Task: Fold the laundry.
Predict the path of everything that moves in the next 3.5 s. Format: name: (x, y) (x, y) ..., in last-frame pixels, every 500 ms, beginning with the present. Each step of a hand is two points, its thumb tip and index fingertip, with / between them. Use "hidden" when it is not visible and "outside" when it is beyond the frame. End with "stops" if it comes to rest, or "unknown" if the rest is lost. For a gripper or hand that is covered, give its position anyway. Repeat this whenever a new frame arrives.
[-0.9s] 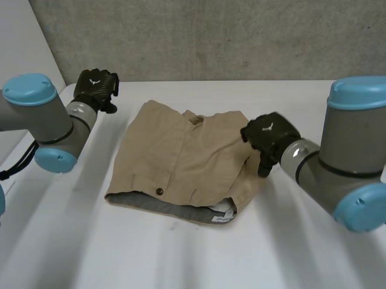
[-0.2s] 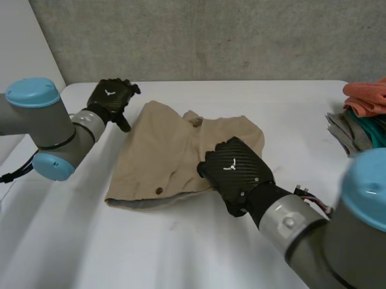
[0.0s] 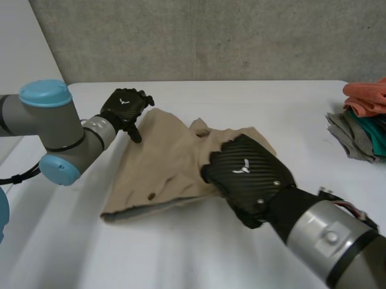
tan shorts: (181, 163) (235, 177) (270, 185) (270, 185) (270, 183) (266, 168) (256, 167) (210, 143)
left robot hand: (138, 140)/(153, 105) (139, 145)/(155, 110) (141, 160)/(161, 123) (148, 167)/(168, 129) (149, 171)/(170, 133) (150, 183)/(169, 147) (143, 155)/(148, 142) (78, 95)/(83, 70)
right robot hand: (226, 195)/(207, 180) (288, 176)/(268, 137) (309, 195)/(287, 135) (284, 263)/(268, 207) (283, 254)/(270, 214) (283, 194)/(270, 168) (287, 153)/(275, 134) (311, 105)/(299, 89)

